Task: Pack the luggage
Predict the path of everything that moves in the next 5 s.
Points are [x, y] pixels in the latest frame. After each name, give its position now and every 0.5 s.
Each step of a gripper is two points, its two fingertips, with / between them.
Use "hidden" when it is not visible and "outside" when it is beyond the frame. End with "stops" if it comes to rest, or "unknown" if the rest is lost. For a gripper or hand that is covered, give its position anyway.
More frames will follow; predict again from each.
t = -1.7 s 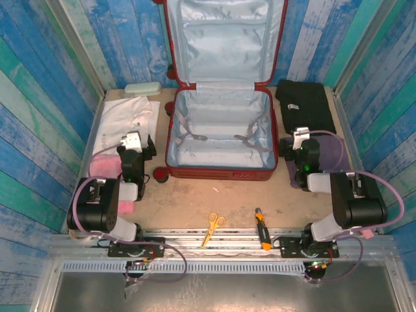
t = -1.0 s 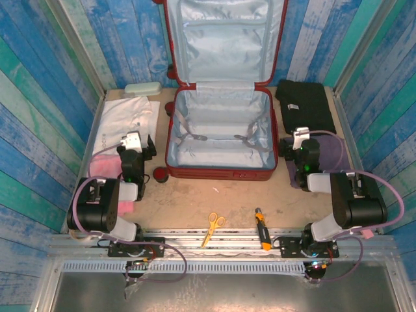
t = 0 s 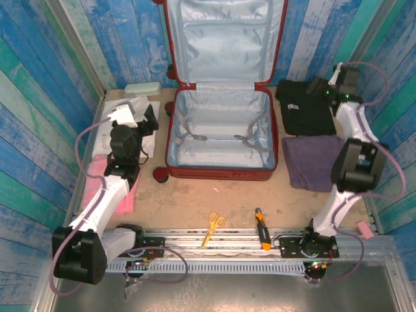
folded purple garment: [318, 163] [318, 163] [318, 163] [318, 163] [320, 165] [325, 174] [327, 174] [328, 174] [327, 176] [324, 177] [318, 174]
robot's left gripper: [128, 112]/[151, 106] [174, 109]/[196, 113] [192, 115]/[213, 122] [193, 123]/[213, 130] [191, 124]/[211, 132] [193, 124]/[212, 132] [193, 125]/[213, 133] [191, 127]/[211, 136] [194, 125]/[214, 133] [254, 130]/[272, 145] [288, 149]/[303, 166]
robot's right gripper: [311, 82]/[331, 90] [318, 93]/[334, 103] [307, 120]/[327, 128] [283, 129]/[304, 135] [286, 142]/[299, 143] [289, 157]/[303, 159] [299, 143]/[317, 148] [309, 147]/[326, 152] [314, 151]/[321, 153] [308, 158]/[309, 158] [305, 150]/[306, 150]

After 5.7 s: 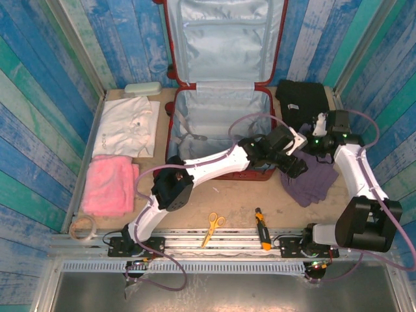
folded purple garment: [309, 169] [304, 166] [303, 169] [301, 172] [300, 175] [298, 174] [285, 147] [272, 130] [256, 128] [237, 131] [226, 132]
robot's left gripper: [288, 155]/[305, 169] [287, 153]/[298, 159] [291, 160]/[292, 161] [290, 165]/[292, 166] [287, 165]/[289, 166] [286, 164]/[287, 165] [287, 148]/[289, 150] [256, 126]/[258, 127] [230, 128]/[232, 128] [216, 133]/[218, 134] [202, 135]/[212, 136]
robot's right gripper: [298, 144]/[299, 144] [295, 142]/[296, 142] [294, 143]/[297, 145] [296, 124]/[315, 135] [279, 136]/[299, 144] [291, 141]/[295, 142] [299, 119]/[301, 120] [258, 99]/[260, 99] [231, 102]/[233, 103] [216, 108]/[217, 109] [212, 94]/[225, 96]

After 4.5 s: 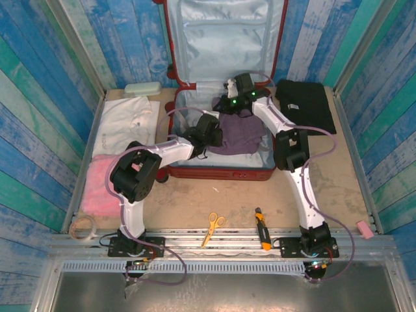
folded purple garment: [237, 131] [226, 132] stops
folded black T-shirt: [306, 109] [306, 109] [306, 109] [306, 109] [306, 110] [307, 118] [310, 135] [312, 146] [312, 146] [312, 145] [310, 138]
robot's left gripper: [216, 133]/[218, 134] [203, 135]/[212, 136] [180, 111]/[195, 110] [201, 118]/[217, 118] [208, 126]/[224, 128] [211, 124]/[228, 127] [215, 127]/[231, 132] [215, 128]/[230, 133] [214, 127]/[230, 131] [218, 127]/[233, 131] [218, 125]/[234, 129]
robot's right gripper: [216, 108]/[217, 109] [211, 94]/[224, 96] [268, 84]/[283, 89] [295, 110]/[312, 115] [286, 124]/[302, 126] [300, 144]/[302, 145] [305, 162]/[322, 168] [301, 121]/[312, 127] [286, 121]/[298, 127] [288, 132]/[292, 133] [286, 118]/[286, 118]

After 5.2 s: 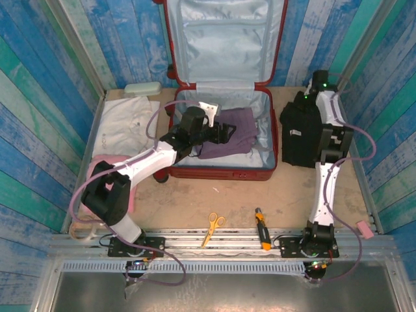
folded black T-shirt: [309, 133] [309, 136] [309, 136] [309, 136] [309, 136] [308, 136] [302, 135] [288, 132] [275, 129] [269, 126] [266, 125]
robot's left gripper: [220, 124]/[235, 128] [222, 123]/[238, 128] [222, 131]/[237, 136] [219, 132]/[234, 136] [220, 132]/[235, 137] [221, 131]/[236, 136] [239, 140]/[252, 154] [253, 141]/[263, 158] [264, 141]/[275, 156] [253, 138]/[267, 145] [246, 143]/[262, 149]
robot's right gripper: [294, 106]/[297, 109] [303, 122]/[322, 130] [285, 160]/[308, 163] [283, 157]/[305, 157] [284, 159]/[305, 157] [287, 158]/[293, 157] [284, 140]/[285, 140] [289, 121]/[290, 121] [268, 110]/[269, 111] [255, 109]/[256, 110] [254, 107]/[255, 107]

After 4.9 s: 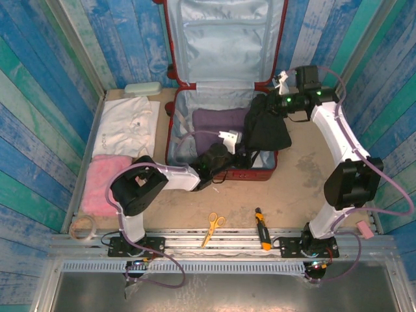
folded black T-shirt: [266, 125] [266, 125] [266, 125] [266, 125] [266, 125] [263, 127] [251, 130] [238, 131] [231, 131] [225, 131] [225, 131]
robot's left gripper: [242, 145]/[259, 150] [252, 137]/[267, 145] [245, 133]/[260, 140] [257, 131]/[267, 138] [260, 134]/[263, 135] [253, 138]/[254, 139] [226, 142]/[227, 142] [209, 140]/[210, 141] [201, 142]/[202, 143] [182, 139]/[196, 140] [197, 109]/[202, 108]
robot's right gripper: [255, 107]/[255, 107] [254, 107]/[255, 107] [254, 107]/[255, 107] [254, 106]/[255, 107] [254, 107]/[254, 107] [243, 111]/[243, 111] [225, 115]/[226, 115] [209, 113]/[210, 114] [202, 106]/[210, 110] [226, 103]/[237, 105] [248, 116]/[254, 117]

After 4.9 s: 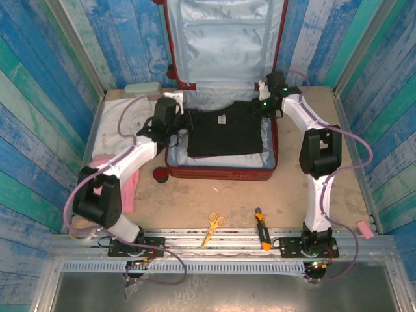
folded white garment: [127, 127] [127, 127] [127, 127] [127, 127] [127, 127] [129, 126] [130, 126] [133, 125] [138, 123] [138, 123] [131, 127]
robot's left gripper: [190, 113]/[198, 112] [203, 126]/[206, 125] [180, 97]/[201, 98] [89, 104]/[110, 94] [101, 137]/[118, 126] [95, 146]/[112, 134] [99, 141]/[109, 134] [112, 132]/[113, 131] [118, 130]/[119, 129] [117, 113]/[118, 112] [112, 103]/[113, 102]
robot's right gripper: [247, 113]/[254, 113] [248, 116]/[256, 117] [251, 106]/[265, 106] [269, 100]/[289, 98] [268, 105]/[287, 102] [267, 106]/[285, 103] [267, 106]/[285, 104] [263, 107]/[279, 103] [211, 132]/[221, 115] [166, 145]/[171, 124] [138, 155]/[144, 132]

